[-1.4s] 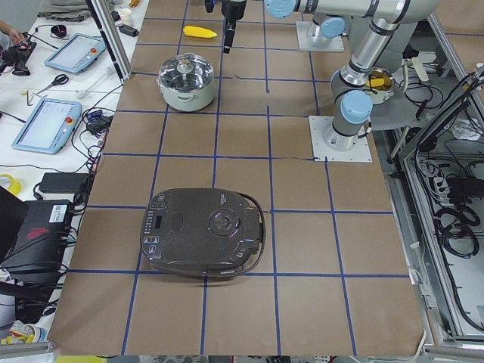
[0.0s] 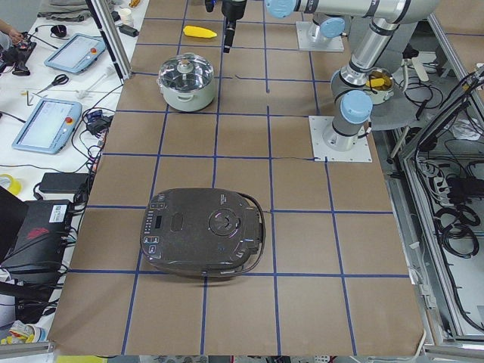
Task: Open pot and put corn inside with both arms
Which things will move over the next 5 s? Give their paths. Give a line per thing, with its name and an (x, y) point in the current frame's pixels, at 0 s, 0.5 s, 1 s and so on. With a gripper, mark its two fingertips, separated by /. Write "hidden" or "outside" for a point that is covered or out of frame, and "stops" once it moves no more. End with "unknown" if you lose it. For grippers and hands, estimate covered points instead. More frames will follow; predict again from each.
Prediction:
glass pot lid: (186, 71) (186, 71) (186, 71) (186, 71) (186, 71) (186, 71) (186, 71) (186, 71) (186, 71) (186, 84) (186, 98)
left gripper: outside outside outside outside outside outside outside (197, 34)/(197, 27) (197, 34)/(198, 29) (192, 29)/(193, 25) (187, 24)/(189, 19)
right gripper: (226, 53)/(228, 47) (226, 53)/(228, 47) (226, 53)/(228, 47) (222, 54)/(224, 47) (205, 54)/(206, 48) (188, 55)/(189, 48) (182, 61)/(182, 54) (180, 68)/(181, 62) (183, 68)/(184, 64) (182, 82)/(183, 78) (181, 96)/(182, 92)

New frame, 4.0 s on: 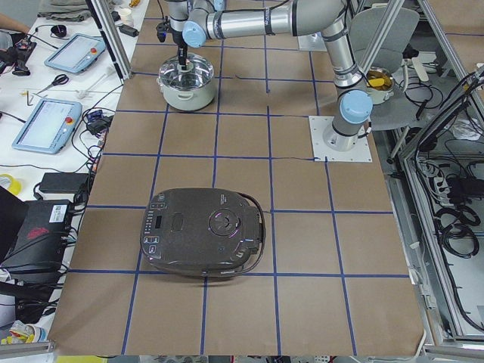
glass pot lid: (186, 71) (186, 85) (186, 99) (185, 113) (197, 134) (210, 156) stops
yellow corn cob: hidden hidden hidden (183, 15) (184, 39) (185, 64) (186, 76) (188, 83) stops
left gripper: (197, 34)/(198, 30) (192, 29)/(193, 24) (187, 24)/(188, 19) (182, 18)/(183, 14) (184, 43)/(185, 38) (188, 69)/(188, 64) (188, 56)/(188, 50) (188, 48)/(189, 42) outside outside outside
right gripper: (183, 68)/(184, 64) (182, 82)/(183, 78) (181, 97)/(182, 93) (180, 111)/(181, 107) (194, 133)/(195, 128) (209, 154)/(209, 150) (209, 156)/(210, 151) (209, 157)/(210, 151) (207, 147)/(208, 139) (209, 102)/(210, 94) (211, 56)/(212, 49)

